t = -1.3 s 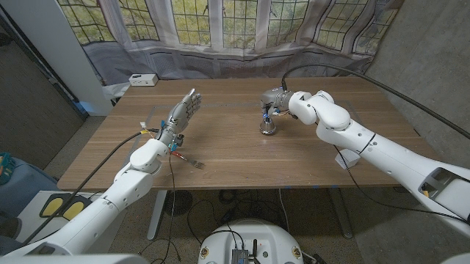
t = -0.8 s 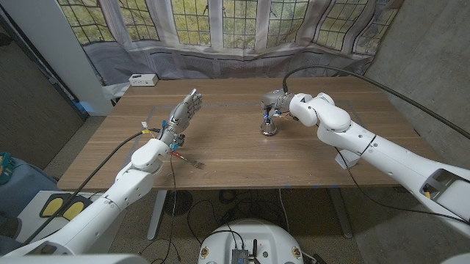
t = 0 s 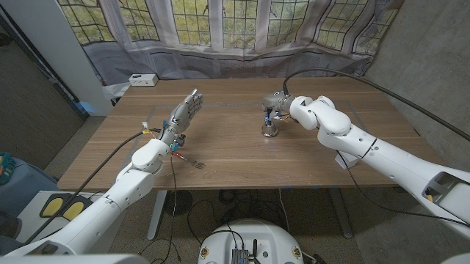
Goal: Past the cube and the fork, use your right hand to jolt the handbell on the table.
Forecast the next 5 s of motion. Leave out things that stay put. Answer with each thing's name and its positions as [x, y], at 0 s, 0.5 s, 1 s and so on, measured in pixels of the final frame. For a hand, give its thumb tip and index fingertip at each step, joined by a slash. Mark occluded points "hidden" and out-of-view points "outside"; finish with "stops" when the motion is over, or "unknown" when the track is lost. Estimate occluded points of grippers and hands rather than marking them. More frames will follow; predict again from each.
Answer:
right robot hand: [269, 121]/[266, 119] [269, 122]/[266, 120] [269, 122]/[264, 117] [267, 122]/[262, 113] [264, 122]/[258, 107] [260, 118]/[257, 98] [259, 107]/[262, 85] [265, 93]/[273, 73] [276, 80]/[286, 65] [289, 72]/[297, 64] [301, 71]/[304, 70]

